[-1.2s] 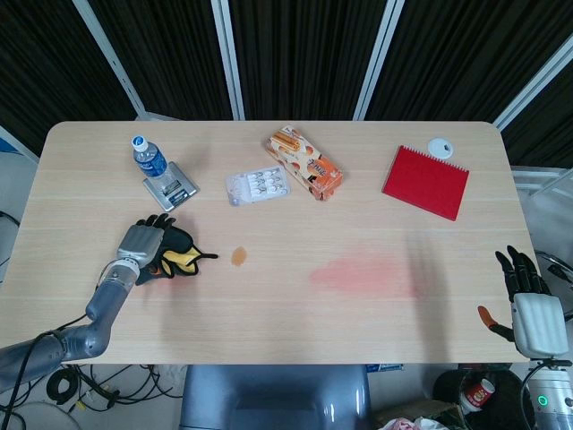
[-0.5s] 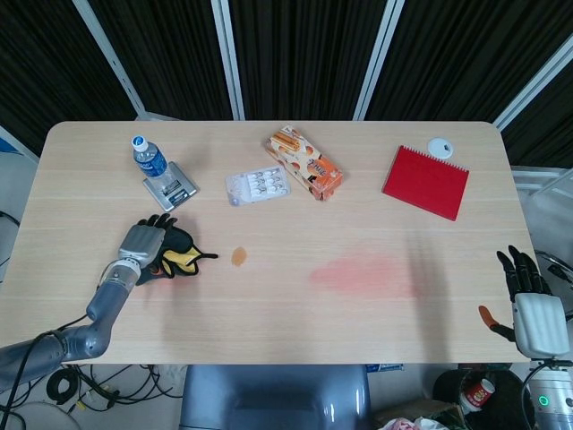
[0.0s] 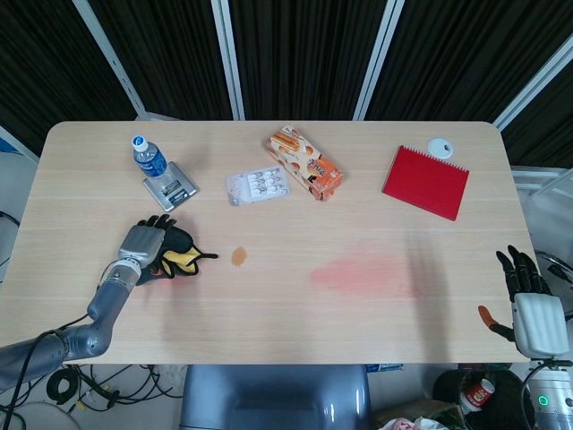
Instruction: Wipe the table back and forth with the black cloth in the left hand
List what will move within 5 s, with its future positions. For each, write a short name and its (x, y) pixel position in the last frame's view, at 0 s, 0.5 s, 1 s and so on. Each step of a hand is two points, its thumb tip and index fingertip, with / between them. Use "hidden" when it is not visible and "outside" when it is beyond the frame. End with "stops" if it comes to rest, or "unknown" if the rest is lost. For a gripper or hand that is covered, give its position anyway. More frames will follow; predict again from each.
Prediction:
black and yellow cloth: (170, 254) (173, 253) (182, 247) (231, 251) (255, 260) (241, 257) (221, 249) (207, 243) (248, 258) (275, 269) (256, 256)
left robot hand: (156, 269)/(176, 221) (164, 261)/(176, 240) (170, 255)/(181, 236) (222, 260)/(233, 239) (247, 268)/(260, 248) (236, 264)/(249, 244) (216, 258)/(228, 237) (201, 254)/(212, 231) (237, 275)/(252, 255) (263, 286)/(279, 267) (247, 270)/(262, 250)

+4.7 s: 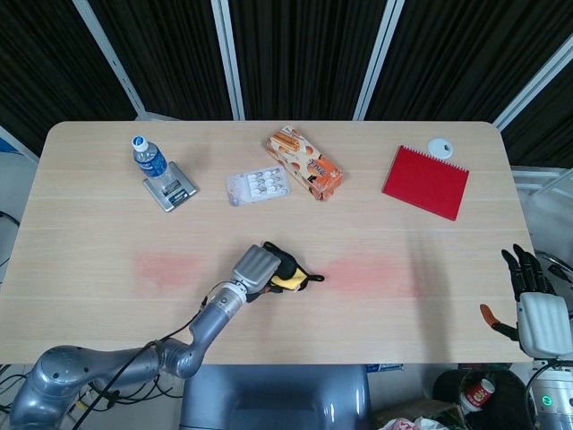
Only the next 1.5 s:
black and yellow cloth: (281, 271) (239, 246) (195, 229) (175, 234)
left robot hand: (269, 288)/(285, 268) (230, 259)/(244, 239) (185, 239)/(198, 215) (158, 239)/(167, 203)

